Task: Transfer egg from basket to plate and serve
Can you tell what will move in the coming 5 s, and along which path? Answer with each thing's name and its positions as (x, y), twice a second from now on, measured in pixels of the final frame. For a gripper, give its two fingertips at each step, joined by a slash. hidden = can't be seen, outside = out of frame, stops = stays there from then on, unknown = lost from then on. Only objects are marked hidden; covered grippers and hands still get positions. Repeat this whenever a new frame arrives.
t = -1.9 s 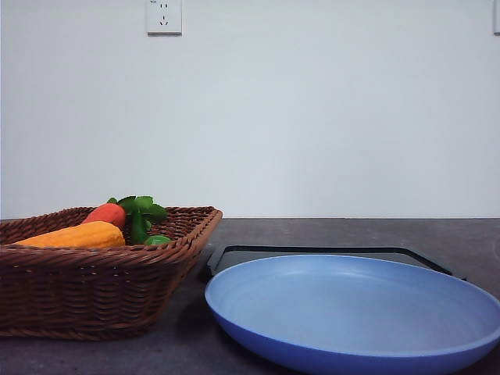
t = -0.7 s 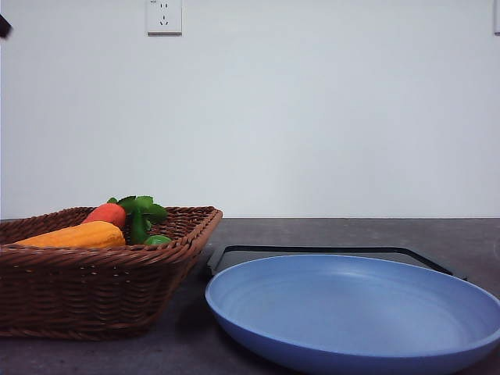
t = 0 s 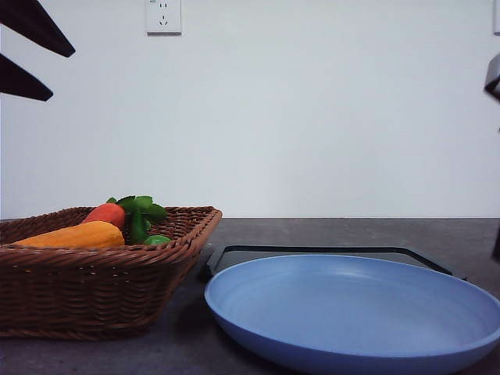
blue plate: (355, 314) (355, 314) (366, 318) (388, 220) (400, 113) (399, 90) (398, 89) (387, 126) (371, 177) (363, 212) (362, 218)
brown egg: hidden hidden hidden hidden hidden hidden hidden hidden (262, 64) (317, 68) (351, 146)
robot's left gripper: (50, 85)/(66, 46) (49, 86)/(66, 45) (42, 98)/(62, 51) (77, 152)/(95, 134) (115, 231)/(126, 228) (104, 271)/(111, 272) (105, 298)/(108, 301) (110, 263)/(112, 262) (219, 98)/(229, 90) (350, 51)/(366, 39) (381, 185)/(401, 181)
robot's right gripper: (479, 253)/outside (428, 298)/(446, 309) (442, 299)/(442, 299) (494, 217)/(494, 217) outside (498, 78)/(498, 78) (498, 78)/(498, 78) outside (487, 174)/(487, 174) (439, 212)/(439, 212) (438, 211)/(438, 211)

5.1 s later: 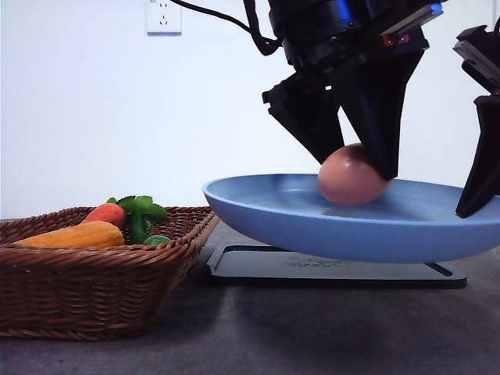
blue plate: (362, 218) (366, 228) (373, 229) (367, 216) (336, 245) (334, 249) stops
brown egg: (354, 174) (366, 196) (354, 198) (312, 200) (288, 236) (284, 242) stops
robot's left gripper: (380, 187)/(403, 183) (374, 188)/(410, 182) (355, 153)/(388, 142) outside outside outside outside (152, 42)/(152, 42) (99, 60)/(99, 60) outside outside
robot's right gripper: (438, 211)/(438, 211) (445, 217)/(445, 217) (458, 221)/(458, 221) (431, 211)/(431, 211) (394, 258)/(394, 258) (385, 254)/(398, 263) (405, 206)/(415, 213) (461, 111)/(461, 111) (440, 17)/(440, 17) (444, 72)/(444, 72) (444, 76)/(444, 76)

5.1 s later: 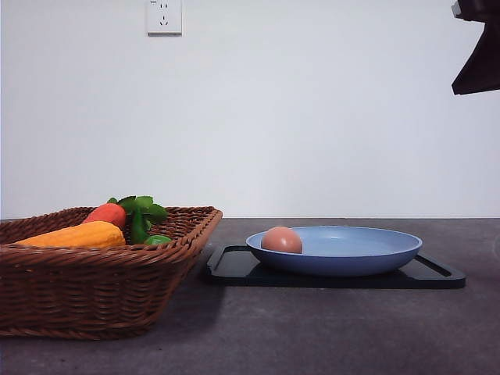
robot's right gripper: (444, 76)/(444, 76) (444, 76)/(444, 76) (444, 76)/(444, 76) (444, 76)/(444, 76) (445, 77)/(445, 77) outside outside outside stops

